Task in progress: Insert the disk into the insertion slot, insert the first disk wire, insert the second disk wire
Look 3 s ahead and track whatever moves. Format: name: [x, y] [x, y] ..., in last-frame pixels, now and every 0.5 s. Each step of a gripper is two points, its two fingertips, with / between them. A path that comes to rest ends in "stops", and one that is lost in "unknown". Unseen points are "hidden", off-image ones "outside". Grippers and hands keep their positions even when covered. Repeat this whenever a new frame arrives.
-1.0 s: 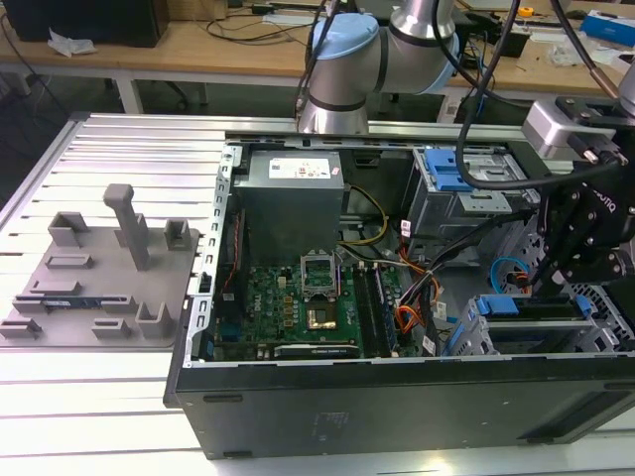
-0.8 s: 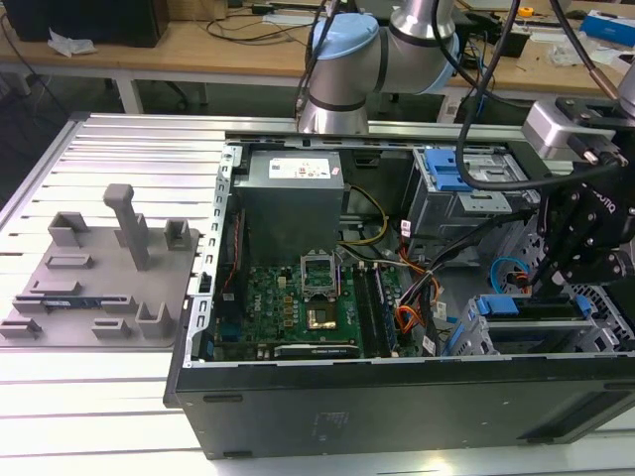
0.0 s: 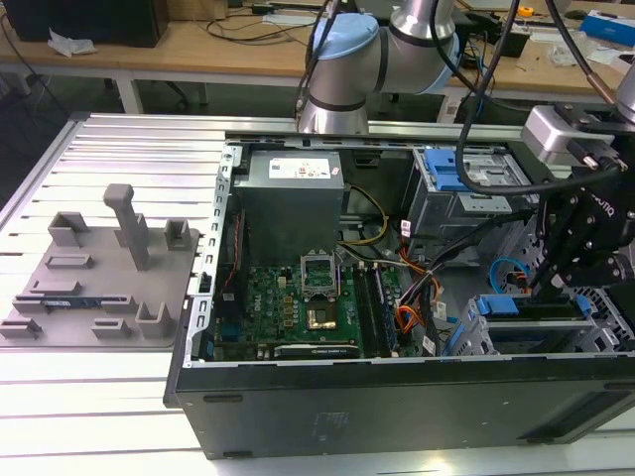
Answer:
gripper: [541, 290]/[544, 295] [540, 292]/[543, 297] [538, 296]/[541, 301] [536, 283]/[549, 304] [546, 264]/[564, 291] [560, 244]/[580, 271] [561, 245]/[580, 270]

